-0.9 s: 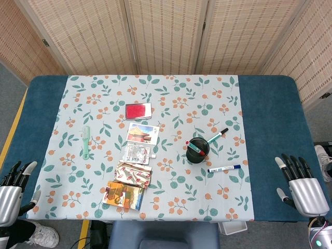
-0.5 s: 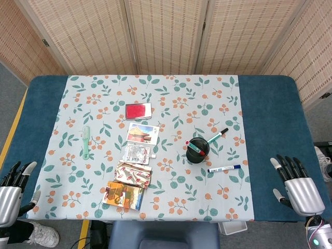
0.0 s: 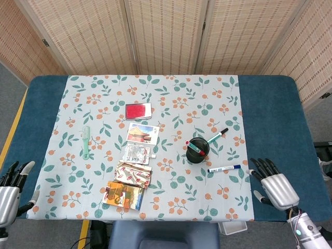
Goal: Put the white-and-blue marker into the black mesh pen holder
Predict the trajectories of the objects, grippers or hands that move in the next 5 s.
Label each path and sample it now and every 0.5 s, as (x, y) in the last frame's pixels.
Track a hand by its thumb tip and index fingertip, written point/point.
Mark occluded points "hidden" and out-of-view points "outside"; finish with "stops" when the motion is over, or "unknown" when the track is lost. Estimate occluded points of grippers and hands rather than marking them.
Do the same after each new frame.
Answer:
white-and-blue marker: (224, 168) (224, 168) (224, 168) (224, 168) (224, 168) (224, 168) (224, 168) (225, 168) (233, 164) (218, 156) (201, 150)
left robot hand: (38, 191)/(34, 162) (36, 191)/(30, 162) (35, 191)/(28, 162) (34, 191)/(27, 162) (34, 191)/(27, 162) (34, 192)/(27, 163) (35, 193)/(27, 164) (33, 193)/(26, 164) (32, 193)/(25, 164) (34, 192)/(26, 164) (30, 192)/(22, 163)
right robot hand: (255, 191)/(247, 171) (234, 181)/(227, 166) (231, 177)/(223, 165) (225, 176)/(219, 165) (221, 176)/(216, 165) (219, 175)/(215, 165) (219, 173)/(215, 166) (218, 173)/(216, 166) (226, 168)/(225, 161) (213, 159)/(212, 152) (197, 152)/(196, 145)

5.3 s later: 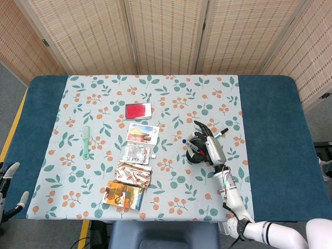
green marker with black cap: (217, 136) (217, 136) (217, 136) (217, 136) (217, 136) (217, 136) (217, 136) (218, 136) (217, 135) (210, 134) (197, 141)
left robot hand: (27, 191)/(19, 163) (28, 191)/(20, 162) (33, 190)/(26, 161) (32, 190)/(25, 161) (31, 189)/(24, 161) (29, 188)/(22, 160) (27, 188)/(20, 159) (27, 188)/(19, 160) (27, 188)/(19, 160) (30, 188)/(22, 159) (30, 188)/(22, 160)
right robot hand: (189, 149)/(188, 140) (206, 149)/(211, 119) (235, 147)/(231, 125) (229, 148)/(224, 132) (219, 146)/(216, 136) (214, 144)/(210, 136) (212, 143)/(206, 136) (211, 143)/(207, 137) (210, 141)/(208, 134) (204, 140)/(202, 132) (192, 145)/(191, 138)

